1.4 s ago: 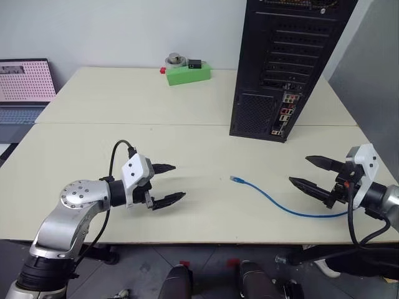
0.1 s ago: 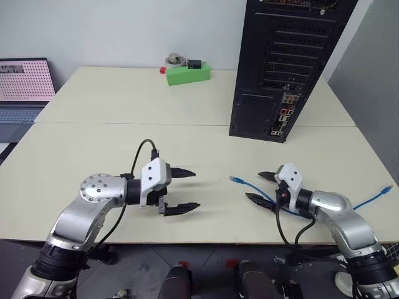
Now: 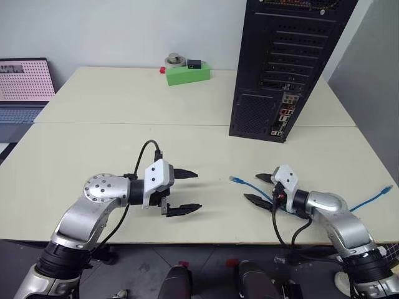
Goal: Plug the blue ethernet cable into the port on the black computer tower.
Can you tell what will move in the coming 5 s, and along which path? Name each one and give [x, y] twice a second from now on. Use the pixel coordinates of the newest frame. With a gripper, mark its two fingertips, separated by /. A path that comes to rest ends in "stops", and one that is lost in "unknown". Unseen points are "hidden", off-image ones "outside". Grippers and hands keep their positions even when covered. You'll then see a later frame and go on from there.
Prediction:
blue ethernet cable: [311, 216] [306, 214] [301, 213] [296, 213] [295, 215] [295, 217] [299, 214] [299, 214] [295, 215] [294, 216] [302, 200]
left gripper: [199, 176]/[202, 206] [207, 173]/[210, 202] [215, 171]/[217, 198] [220, 173]/[221, 192] [222, 178]/[222, 188] [225, 178]/[224, 185] [230, 174]/[228, 180] [231, 172]/[229, 179] [230, 169]/[229, 181] [219, 156]/[225, 176] [215, 125]/[233, 143]
right gripper: [255, 176]/[243, 194] [246, 179]/[239, 191] [238, 182]/[235, 188] [232, 184]/[231, 188] [235, 183]/[232, 191] [241, 176]/[235, 191] [234, 173]/[225, 189] [230, 171]/[222, 185] [228, 172]/[224, 180] [238, 164]/[235, 168] [267, 133]/[263, 135]

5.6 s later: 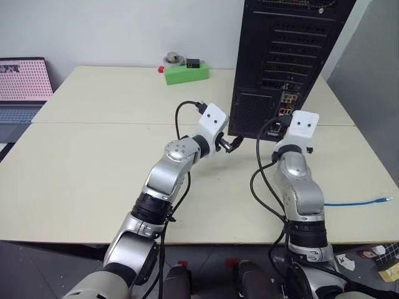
blue ethernet cable: [307, 199] [309, 197] [309, 196] [310, 196] [310, 196] [311, 196] [310, 195] [308, 194] [306, 193] [307, 194] [301, 191]
right gripper: [284, 118]/[280, 119] [283, 113]/[279, 114] [283, 111]/[280, 113] [284, 111]/[280, 112] [284, 110]/[280, 112] [284, 110]/[280, 111] [283, 109]/[280, 110] [282, 109]/[278, 110] [280, 109]/[276, 110] [282, 108]/[278, 110] [276, 108]/[272, 109]

